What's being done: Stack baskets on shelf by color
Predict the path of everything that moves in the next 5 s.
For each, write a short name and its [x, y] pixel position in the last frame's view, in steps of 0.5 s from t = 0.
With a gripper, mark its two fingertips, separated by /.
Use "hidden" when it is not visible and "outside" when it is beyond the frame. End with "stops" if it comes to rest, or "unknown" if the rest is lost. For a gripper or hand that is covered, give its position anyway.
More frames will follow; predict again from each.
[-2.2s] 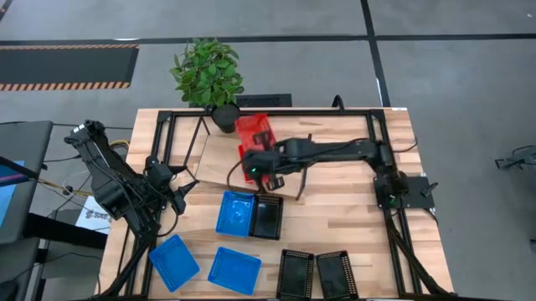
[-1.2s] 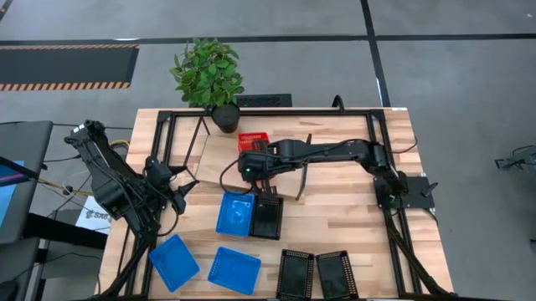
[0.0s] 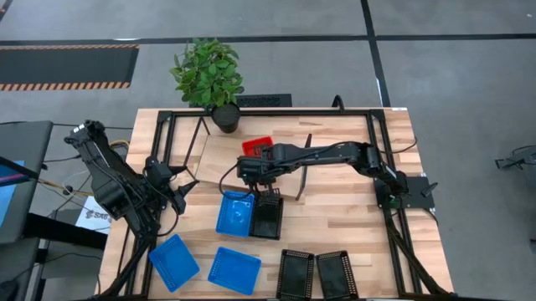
red plastic basket: [260, 157] [260, 160] [257, 160] [244, 159] [242, 159] [235, 157] [221, 152] [218, 151] [215, 150] [213, 149] [218, 152]
red plastic basket: [260, 161] [260, 161] [257, 161] [244, 160] [242, 160] [235, 157] [221, 153] [218, 152] [215, 151] [213, 150] [218, 153]
robot's right gripper: [261, 177]/[260, 173] [272, 154]/[275, 145] [280, 160]/[284, 153] [246, 159]/[250, 153] [263, 165]/[266, 162] [254, 169]/[256, 166] [233, 162]/[235, 159] [236, 158]/[238, 155] [211, 153]/[212, 150] [214, 155]/[215, 152] [224, 161]/[225, 158]

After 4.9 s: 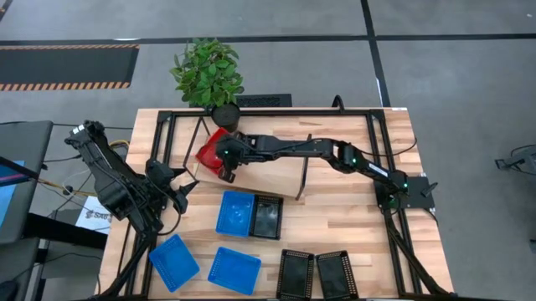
black plastic basket: [266, 217] [266, 217] [266, 217] [266, 217] [266, 217] [266, 217] [266, 217] [267, 217] [268, 212] [260, 178] [255, 159]
robot's right gripper: [223, 161]/[224, 158] [232, 160]/[233, 157] [250, 153]/[252, 150] [241, 148]/[243, 145] [253, 183]/[254, 180] [263, 239]/[265, 227] [267, 245]/[269, 232] [270, 239]/[271, 235] [272, 233]/[272, 232] [259, 188]/[259, 188] [255, 181]/[255, 181]

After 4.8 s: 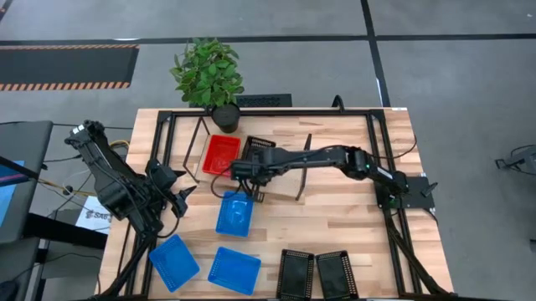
black plastic basket: [295, 275] [295, 275] [295, 275] [295, 275] [295, 275] [295, 275] [295, 275] [295, 274] [295, 265] [291, 249] [271, 201]
robot's right gripper: [257, 179]/[257, 178] [253, 184]/[254, 182] [253, 185]/[253, 182] [253, 195]/[255, 185] [287, 258]/[290, 246] outside/[288, 293] outside/[293, 299] outside/[295, 297] [298, 291]/[299, 282] [292, 272]/[292, 271] [268, 226]/[268, 225]

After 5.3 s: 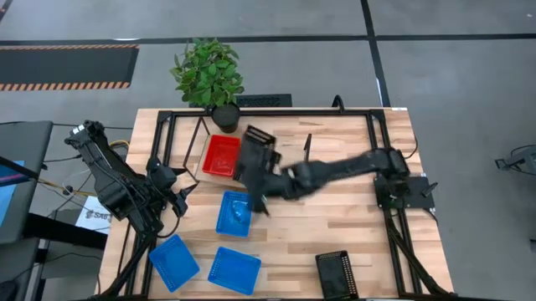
black plastic basket: [255, 150] [253, 157] [252, 160] stops
robot's right gripper: [248, 177]/[249, 177] [247, 178]/[247, 178] [248, 180]/[248, 179] [251, 182]/[251, 180] [253, 182]/[254, 179] [249, 184]/[251, 173] [265, 188]/[269, 176] [270, 191]/[273, 181] [265, 171]/[268, 162] [285, 202]/[288, 192] [321, 291]/[324, 278]

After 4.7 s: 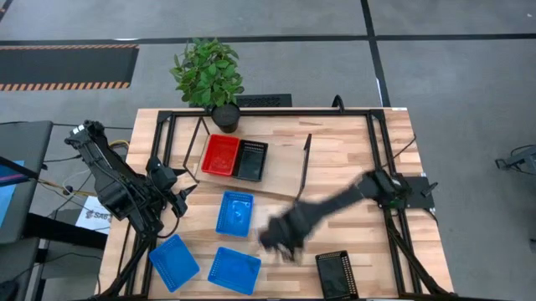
black plastic basket: [337, 277] [337, 277] [337, 275] [342, 273] [315, 236] [266, 175] [253, 157] [251, 155] [252, 161] stops
robot's right gripper: [295, 236]/[297, 225] outside outside/[338, 299] outside/[340, 297] [318, 281]/[318, 281] [265, 204]/[265, 204] [247, 171]/[247, 171] [248, 176]/[248, 174] [250, 178]/[251, 173] [254, 172]/[257, 166] [275, 175]/[277, 170]

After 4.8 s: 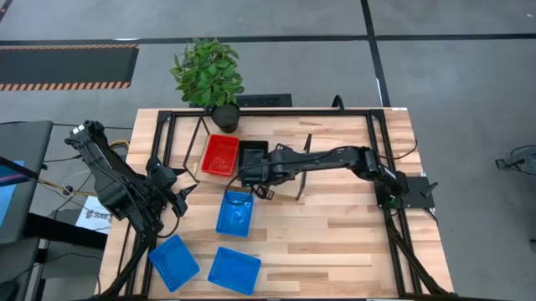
blue plastic basket: [235, 213] [235, 213] [235, 213] [235, 213] [235, 213] [233, 214] [239, 205] [261, 172] [276, 158] [282, 160] [283, 161]
robot's right gripper: [272, 172]/[275, 168] [266, 176]/[268, 171] [259, 187]/[260, 182] [233, 230]/[235, 220] [235, 242]/[236, 231] [238, 233]/[238, 231] [237, 235]/[237, 234] [272, 188]/[272, 188] [280, 176]/[280, 175] [286, 180]/[286, 180] [284, 182]/[284, 181]

